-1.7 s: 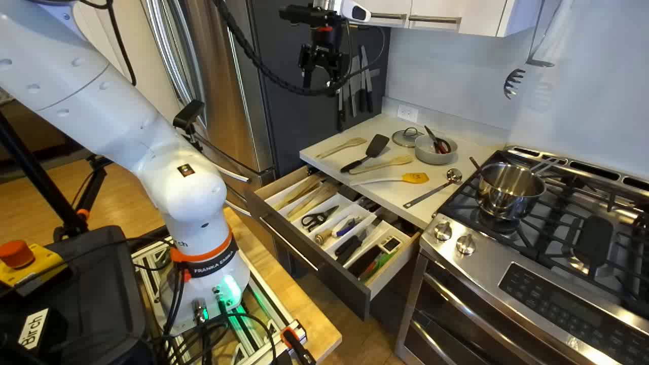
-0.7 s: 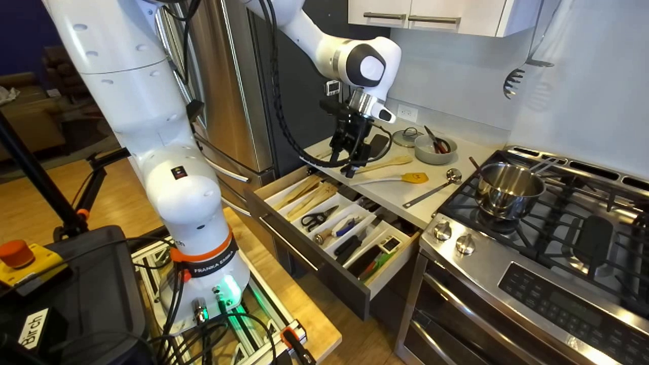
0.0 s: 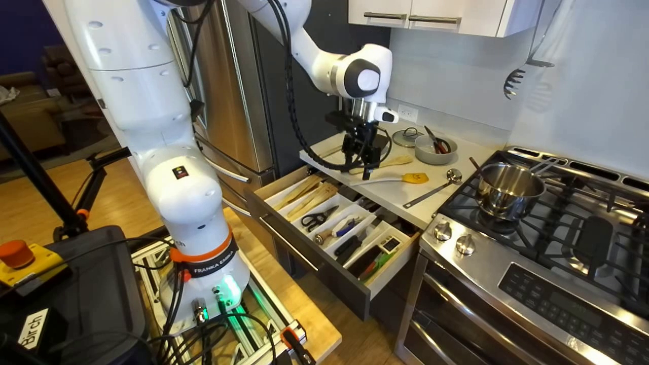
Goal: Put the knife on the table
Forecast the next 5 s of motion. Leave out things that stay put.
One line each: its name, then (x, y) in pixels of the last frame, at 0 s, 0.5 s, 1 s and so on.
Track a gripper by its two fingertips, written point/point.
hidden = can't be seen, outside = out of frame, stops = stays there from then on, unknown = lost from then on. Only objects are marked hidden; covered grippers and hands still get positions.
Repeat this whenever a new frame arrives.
gripper: (366, 179)/(349, 169) (357, 227)/(340, 217) (361, 223)/(342, 213) (361, 235)/(336, 227) (357, 227)/(336, 219) (358, 229)/(337, 220) (366, 238)/(344, 228) (368, 244)/(347, 234) (365, 250)/(349, 242) (366, 248)/(349, 240) (361, 244)/(344, 237)

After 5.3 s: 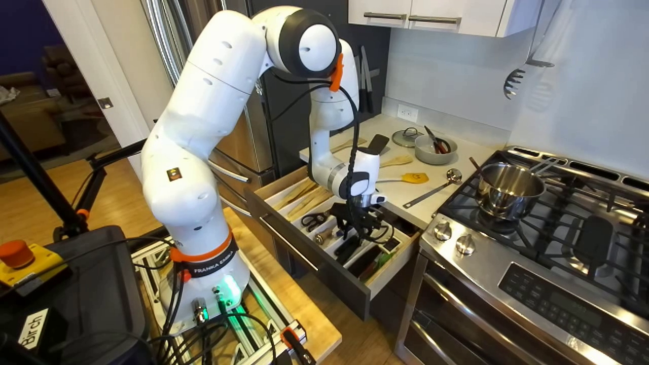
black-handled knife: (354, 245) (354, 245) (354, 246) (354, 246) (347, 239) (335, 227) (336, 212) (349, 196) (375, 177) (390, 176) (399, 181)
gripper: (359, 244)/(346, 239) (360, 248)/(347, 242) (359, 253)/(350, 248) (359, 251)/(352, 248) (356, 241)/(350, 238) (339, 230)/(332, 225) (340, 214)/(333, 210) (361, 192)/(354, 187) (384, 176)/(377, 172) (400, 176)/(395, 171) (409, 186)/(405, 181)

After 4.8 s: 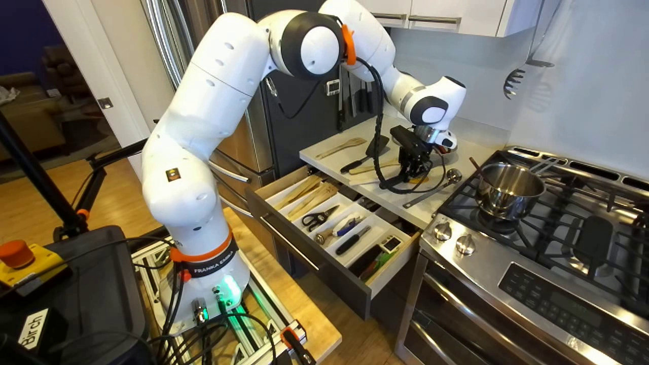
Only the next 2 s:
black-handled knife: (396, 179) (402, 184) (405, 189) stops
gripper: (407, 183)/(402, 178) (411, 188)/(407, 183) (413, 192)/(409, 187) (413, 195)/(409, 190) (421, 187)/(407, 175)

